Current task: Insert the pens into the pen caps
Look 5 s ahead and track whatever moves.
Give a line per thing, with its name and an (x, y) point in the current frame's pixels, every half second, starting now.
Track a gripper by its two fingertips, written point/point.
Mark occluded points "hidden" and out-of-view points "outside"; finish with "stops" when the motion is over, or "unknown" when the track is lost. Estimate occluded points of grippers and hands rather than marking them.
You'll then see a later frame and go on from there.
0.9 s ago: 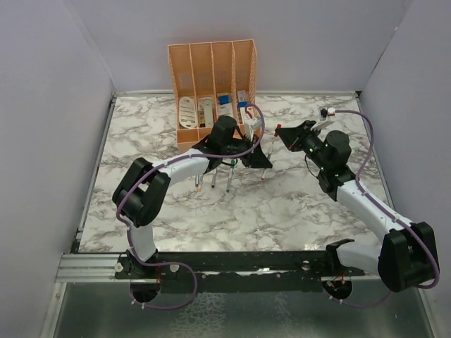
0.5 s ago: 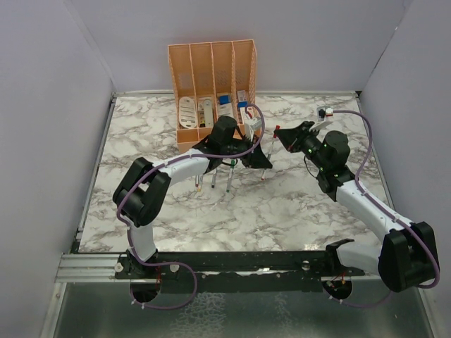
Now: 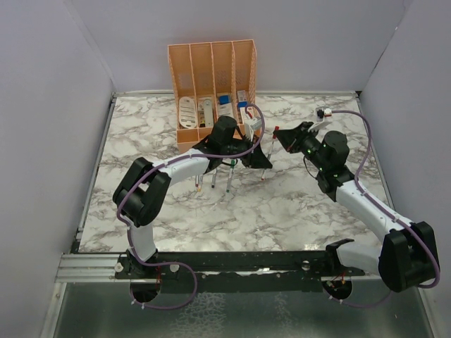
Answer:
white pen with red end: (268, 160) (268, 160) (267, 159) (267, 159) (265, 155) (259, 151) (256, 151) (247, 152) (239, 153) (231, 157) (228, 161)
red pen cap: (276, 132) (275, 132) (274, 135) (273, 137) (269, 139) (262, 134) (258, 135) (249, 136) (240, 138) (233, 142) (231, 146)
robot's left gripper: (272, 165)/(272, 165) (271, 165)/(272, 165) (271, 165)/(271, 165) (270, 164)/(271, 165) (269, 158)/(269, 159) (264, 153)/(264, 153) (260, 152)/(260, 153) (255, 154)/(255, 154) (241, 155)/(242, 155) (234, 157)/(235, 157) (230, 163)/(231, 163)
robot's right gripper: (275, 131)/(276, 131) (275, 131)/(276, 131) (275, 133)/(276, 133) (273, 136)/(274, 136) (269, 139)/(270, 139) (260, 135)/(261, 135) (257, 136)/(258, 136) (253, 137)/(254, 137) (240, 136)/(240, 136) (232, 140)/(233, 140) (231, 149)/(234, 148)

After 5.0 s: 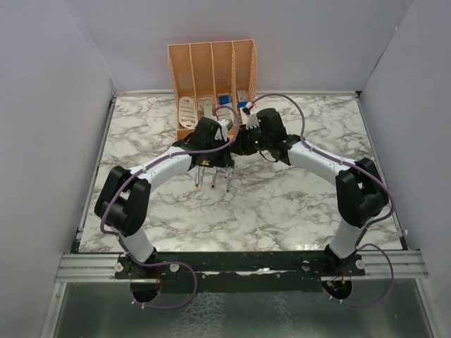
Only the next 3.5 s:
white pen with red end: (228, 161) (226, 165) (223, 174) stops
red pen cap: (231, 146) (228, 150) (224, 161) stops
robot's left gripper: (230, 163)/(231, 163) (227, 165)/(228, 165) (221, 174)/(225, 175) (221, 174)/(225, 174) (218, 144)/(226, 144) (138, 138)/(162, 131) (105, 147)/(129, 136) (108, 148)/(131, 138)
robot's right gripper: (231, 150)/(234, 149) (240, 154)/(243, 153) (242, 152)/(246, 151) (244, 152)/(247, 151) (255, 139)/(263, 138) (325, 127)/(335, 132) (350, 129)/(363, 139) (349, 126)/(369, 143)

